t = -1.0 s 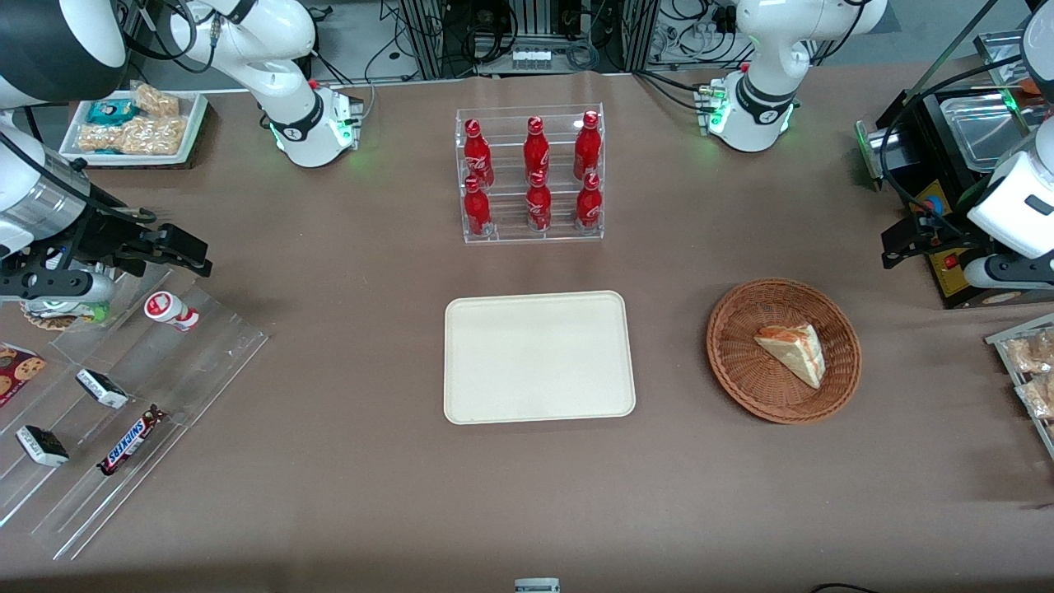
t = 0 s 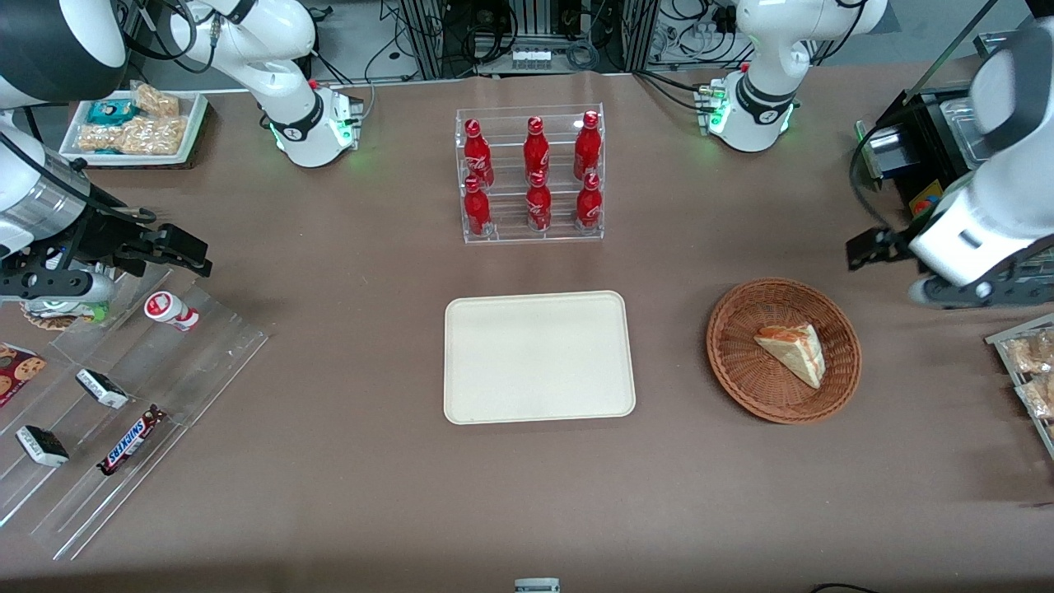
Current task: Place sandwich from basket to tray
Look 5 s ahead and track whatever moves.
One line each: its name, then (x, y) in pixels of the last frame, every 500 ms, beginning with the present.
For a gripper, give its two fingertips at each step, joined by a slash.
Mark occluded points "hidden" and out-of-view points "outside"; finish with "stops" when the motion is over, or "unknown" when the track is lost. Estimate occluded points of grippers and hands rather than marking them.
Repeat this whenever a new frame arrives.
triangular sandwich: (795, 351) (795, 351) (795, 351) (797, 354) (753, 362) (682, 365) (604, 366) (537, 367) stops
gripper: (852, 265)/(916, 267) (795, 317)/(844, 309) (794, 352)/(815, 315) (786, 352)/(795, 330) (767, 350)/(772, 343) (631, 352)/(638, 350) (536, 342)/(543, 341) (535, 348)/(542, 346) (518, 347)/(556, 339) (598, 345)/(649, 323) (741, 344)/(794, 324)

